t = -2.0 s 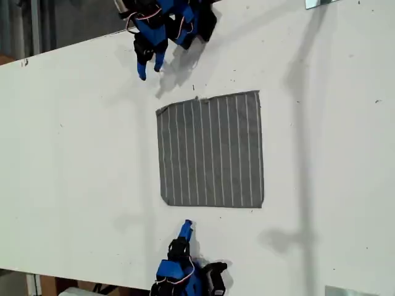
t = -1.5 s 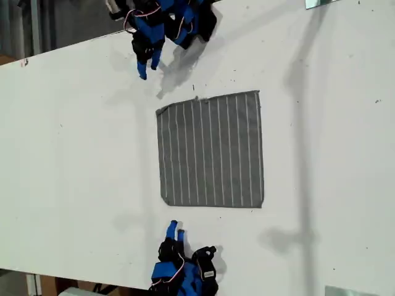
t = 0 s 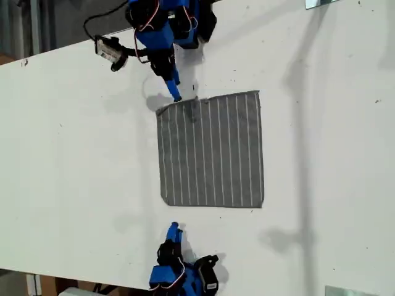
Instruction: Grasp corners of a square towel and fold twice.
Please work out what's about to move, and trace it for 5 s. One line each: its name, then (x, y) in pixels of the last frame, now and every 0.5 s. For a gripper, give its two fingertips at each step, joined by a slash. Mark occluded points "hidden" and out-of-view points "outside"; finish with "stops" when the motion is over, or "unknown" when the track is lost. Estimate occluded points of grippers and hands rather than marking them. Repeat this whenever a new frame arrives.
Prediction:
left gripper: (178, 100)/(178, 84) (212, 102)/(209, 89) (245, 104)/(240, 95) (258, 105)/(254, 98) (256, 105)/(254, 101) (256, 105)/(254, 101) (256, 105)/(254, 101) (256, 105)/(254, 101) (256, 105)/(254, 102) (255, 106)/(254, 102) (248, 106)/(247, 102)
right gripper: (175, 223)/(180, 231) (187, 218)/(191, 227) (199, 212)/(201, 222) (211, 209)/(210, 219) (224, 205)/(222, 216) (249, 197)/(245, 209) (257, 193)/(253, 205) (261, 195)/(257, 204) (265, 196)/(261, 203) (262, 199)/(260, 202) (255, 197)/(254, 201)

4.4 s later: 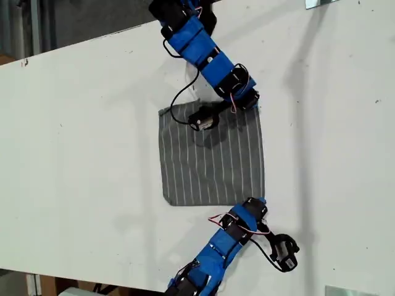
gray striped towel: (213, 152) (211, 153) (206, 153) (190, 154) (181, 153) stops
left gripper: (257, 106)/(255, 102) (250, 106)/(248, 102) (233, 111)/(233, 107) (195, 111)/(197, 107) (169, 108)/(171, 105) (167, 113)/(168, 110) (170, 113)/(171, 109) (183, 110)/(184, 107) (193, 114)/(187, 102) (189, 117)/(182, 96) (182, 115)/(175, 94)
right gripper: (264, 200)/(262, 203) (257, 197)/(256, 201) (243, 197)/(243, 201) (204, 198)/(205, 203) (177, 199)/(178, 203) (166, 199)/(168, 202) (173, 200)/(174, 203) (185, 199)/(186, 203) (190, 198)/(190, 205) (189, 193)/(188, 211) (184, 203)/(184, 221)

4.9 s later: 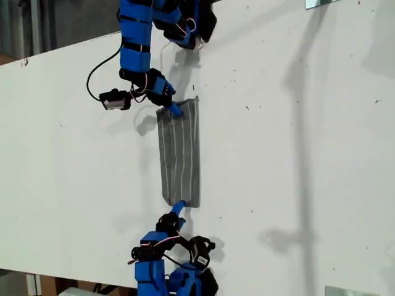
gray striped towel: (180, 154) (180, 154) (175, 130) (172, 117) (171, 121) (171, 130) (170, 139) stops
left gripper: (181, 115)/(174, 92) (186, 117)/(182, 102) (182, 94)/(182, 87) (173, 82)/(174, 76) (169, 97)/(169, 90) (168, 121)/(167, 112) (166, 144)/(165, 134) (160, 150)/(155, 135) (164, 139)/(160, 122) (172, 118)/(172, 102) (180, 97)/(185, 82)
right gripper: (184, 202)/(184, 220) (183, 212)/(185, 228) (182, 217)/(186, 231) (178, 218)/(182, 232) (175, 220)/(179, 233) (173, 220)/(178, 234) (172, 221)/(177, 235) (172, 221)/(177, 235) (172, 221)/(177, 234) stops

